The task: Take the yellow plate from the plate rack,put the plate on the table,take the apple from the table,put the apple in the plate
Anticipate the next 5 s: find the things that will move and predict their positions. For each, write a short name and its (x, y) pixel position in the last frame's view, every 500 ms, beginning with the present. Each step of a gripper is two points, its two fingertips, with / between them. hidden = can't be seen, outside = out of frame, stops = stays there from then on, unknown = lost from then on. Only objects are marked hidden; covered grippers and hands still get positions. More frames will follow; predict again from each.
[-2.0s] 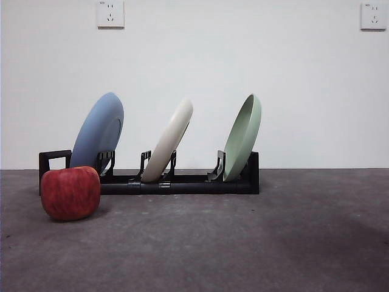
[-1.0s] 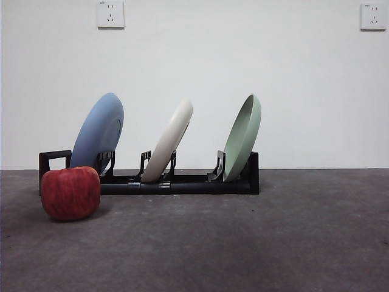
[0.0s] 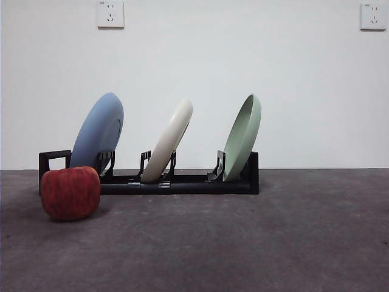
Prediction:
pale yellow plate: (167, 141) (167, 141) (167, 141) (167, 141) (168, 140) (169, 110) (171, 49) (180, 79) (183, 195) (187, 219) (191, 220)
left gripper: outside outside (157, 73)/(191, 55) (168, 118)/(197, 111) (181, 116)/(191, 114) (178, 80)/(187, 79) (182, 13)/(188, 11) (197, 60)/(201, 54) (197, 209)/(203, 192) (202, 253)/(232, 257) (199, 187)/(208, 197)

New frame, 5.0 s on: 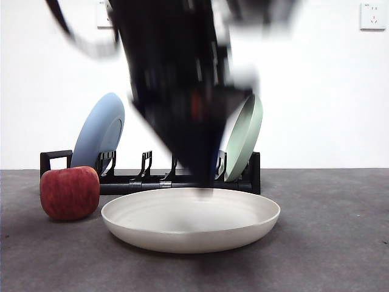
red apple: (70, 193) (70, 193) (70, 193) (70, 193) (70, 193) (70, 193) (70, 193) (79, 156) (108, 85) (163, 87) (186, 181)
right gripper: outside (313, 0)/(339, 11) (175, 2)/(218, 43) (78, 63)/(135, 94) (31, 151)/(95, 162) (37, 176)/(102, 181) (35, 186)/(99, 188) (49, 153)/(106, 156) (81, 79)/(134, 87) (140, 85)/(190, 89) (162, 183)/(211, 177)

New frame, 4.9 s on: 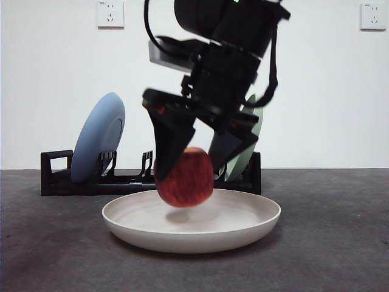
red apple: (184, 177) (192, 191) (194, 196) stops
right gripper: (160, 179)/(208, 173) (169, 193)/(217, 187) (169, 187)/(220, 185) (169, 148)/(227, 153) outside outside outside outside outside outside outside

